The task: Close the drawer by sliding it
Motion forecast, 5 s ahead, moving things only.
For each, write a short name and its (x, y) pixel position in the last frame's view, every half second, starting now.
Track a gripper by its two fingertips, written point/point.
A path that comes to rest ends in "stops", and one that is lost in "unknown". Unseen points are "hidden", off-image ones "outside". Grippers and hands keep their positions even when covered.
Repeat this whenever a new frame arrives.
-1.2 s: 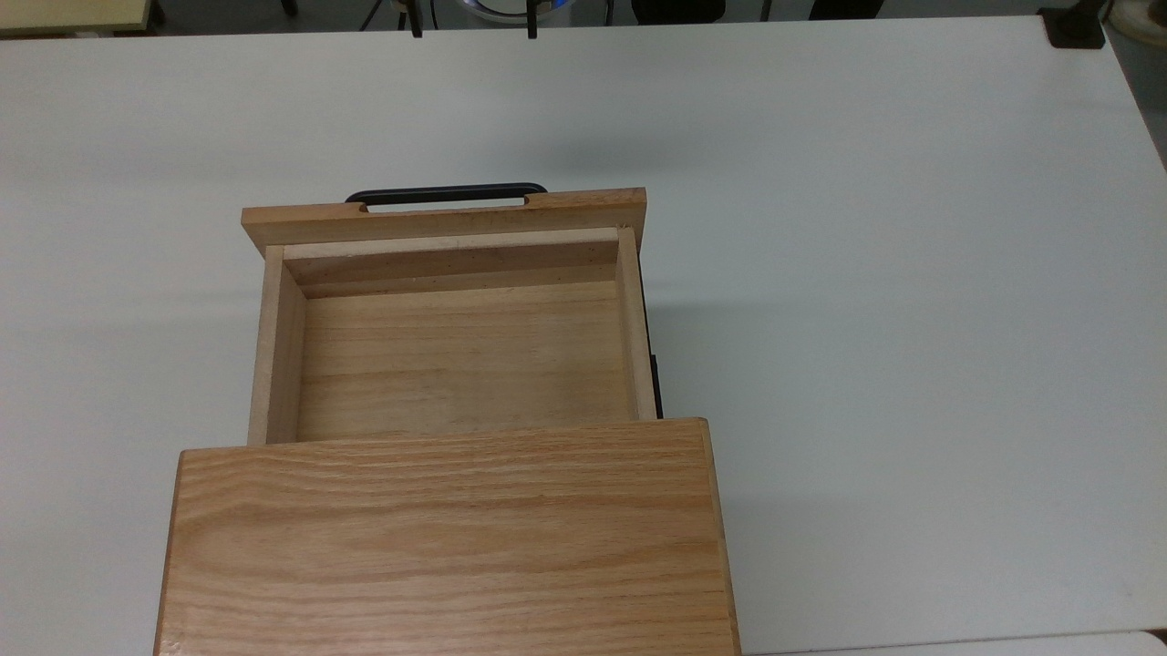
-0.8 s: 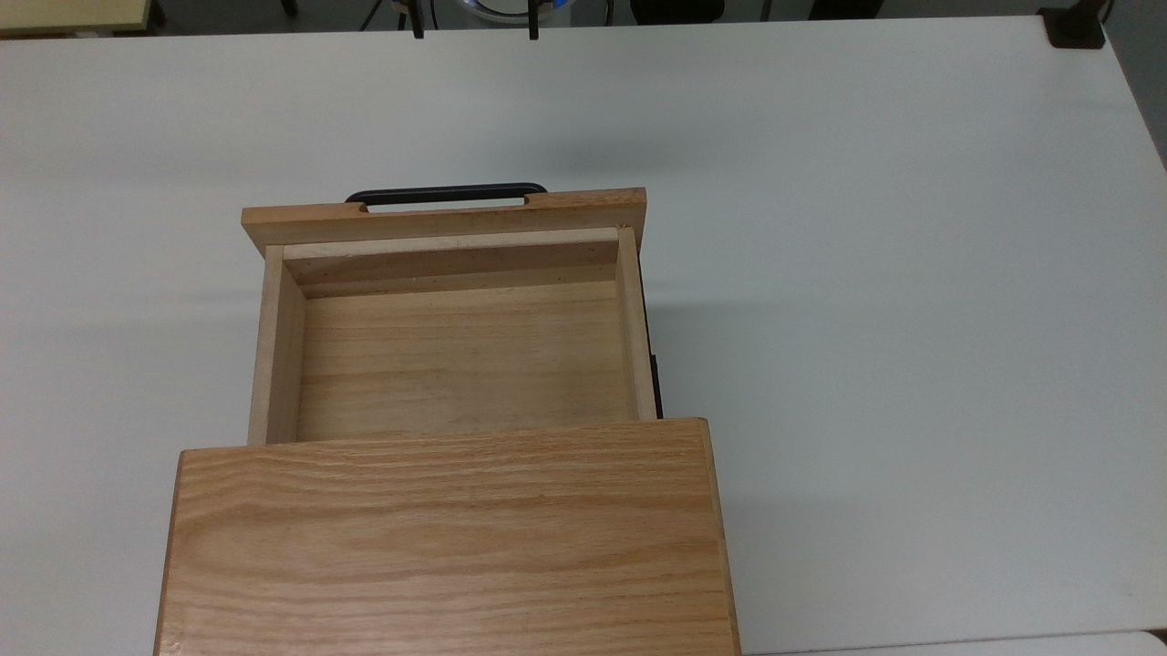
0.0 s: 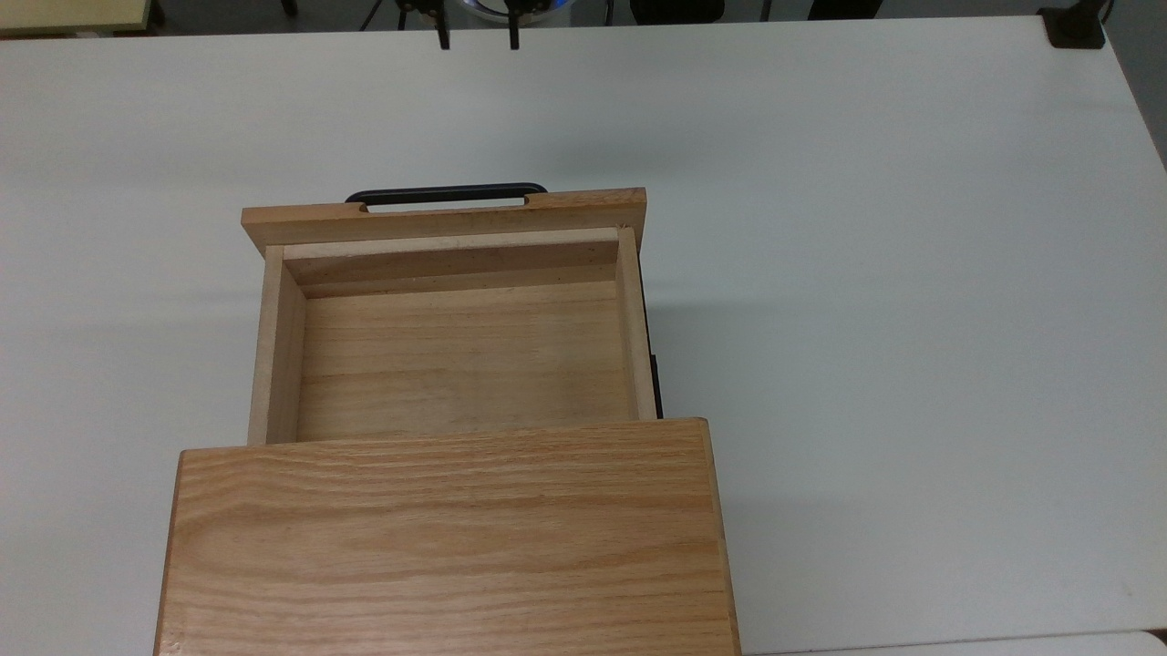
wooden drawer with black handle: (454, 343) (454, 343) (454, 343) (454, 345) (454, 369) (454, 444) (454, 534) (454, 571) (454, 576) stops
black two-finger gripper: (445, 47)/(514, 47) (471, 57)/(488, 57) (475, 101)/(486, 101) (473, 176)/(482, 176) (469, 241)/(478, 241) (468, 317)/(478, 317) (469, 404)/(480, 404) (467, 440)/(478, 440) (466, 444)/(477, 444) (470, 425)/(481, 425) (478, 324)/(489, 324)

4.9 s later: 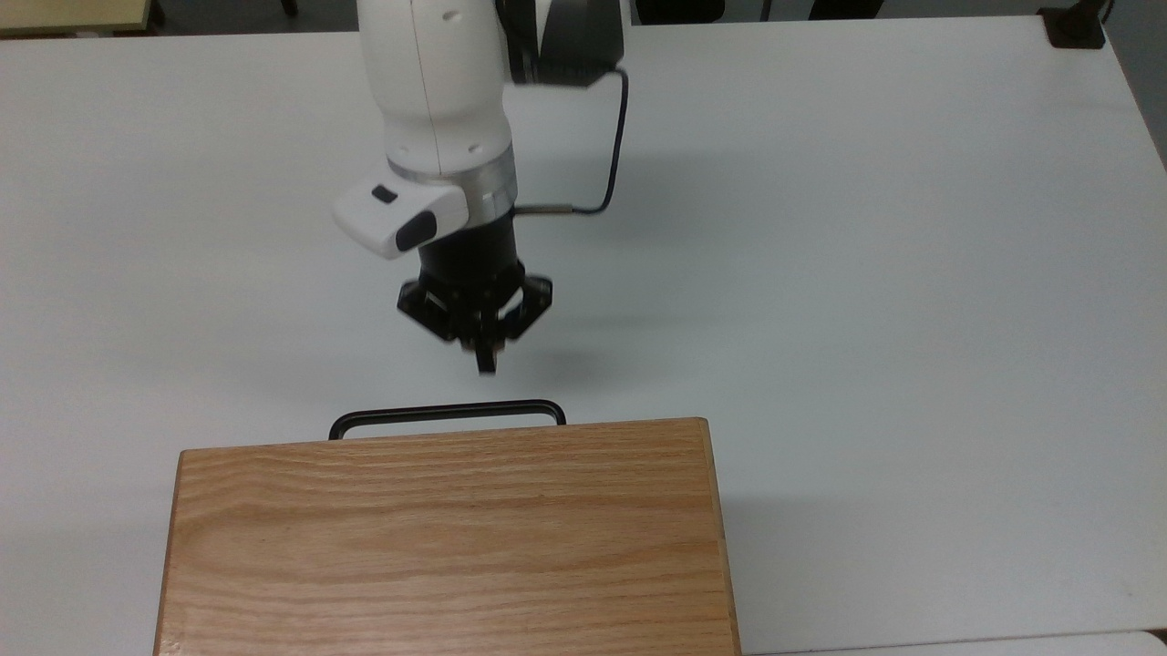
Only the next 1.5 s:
black two-finger gripper: (481, 374)/(492, 374) (469, 171)/(480, 171) (469, 66)/(481, 66) (434, 38)/(519, 38)

